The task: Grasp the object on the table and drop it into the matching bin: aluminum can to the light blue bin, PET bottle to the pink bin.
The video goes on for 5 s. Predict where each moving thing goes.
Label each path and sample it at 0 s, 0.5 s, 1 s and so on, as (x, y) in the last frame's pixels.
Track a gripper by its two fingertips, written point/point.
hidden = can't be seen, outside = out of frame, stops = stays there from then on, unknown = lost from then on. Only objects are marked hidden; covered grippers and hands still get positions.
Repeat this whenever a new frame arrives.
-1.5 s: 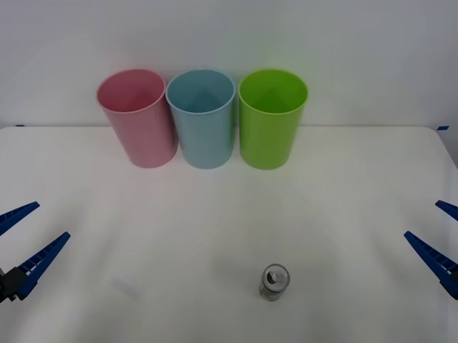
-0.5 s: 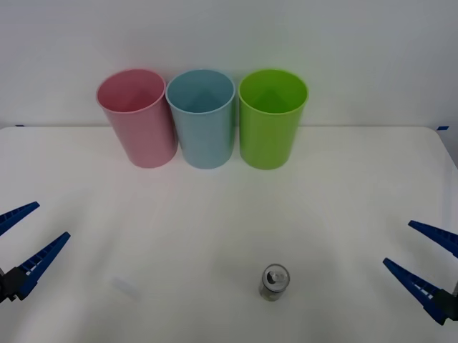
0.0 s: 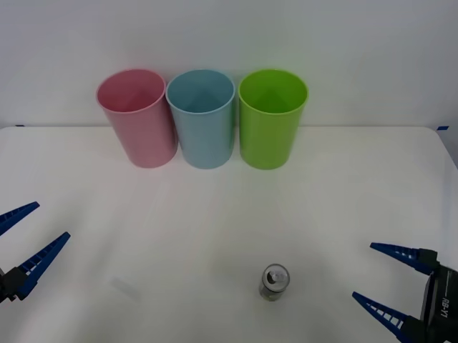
black Pepsi aluminum can: (274, 282) (274, 282) (274, 282) (274, 282) (274, 282) (274, 282) (274, 277) (276, 259) (277, 241) (283, 215) (296, 173)
robot's right gripper: (356, 292)/(372, 247) (329, 299)/(341, 250) (299, 304)/(310, 257) (275, 306)/(287, 259) (257, 304)/(271, 258) (251, 304)/(265, 258) (255, 290)/(262, 268) (258, 278)/(259, 275) (256, 256)/(257, 253) (264, 215)/(265, 212) (276, 172)/(278, 170)

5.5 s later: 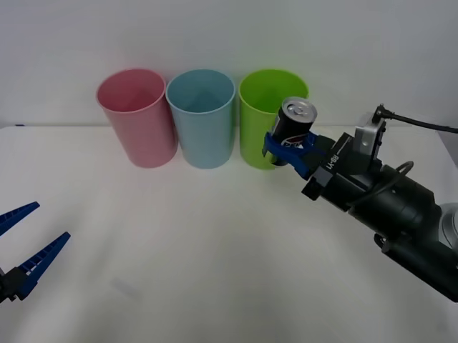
black Pepsi aluminum can: (291, 131) (262, 98) (233, 71) (213, 57) (201, 53) (198, 54) hidden hidden hidden hidden hidden
robot's right gripper: (270, 129)/(272, 127) (244, 94)/(247, 92) (220, 67)/(223, 66) (200, 50)/(203, 50) (188, 50)/(191, 49) (188, 51)/(190, 50) (172, 55)/(208, 45) (176, 58)/(218, 45) (197, 87)/(236, 66) (220, 131)/(257, 101) (260, 183)/(291, 146)

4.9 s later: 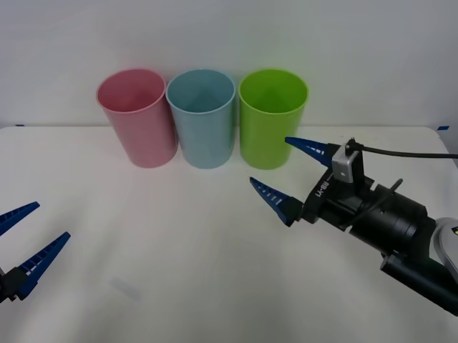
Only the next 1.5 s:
robot's right gripper: (254, 176)/(286, 140) (299, 222)/(328, 179) (342, 255)/(373, 212) (371, 271)/(405, 231)

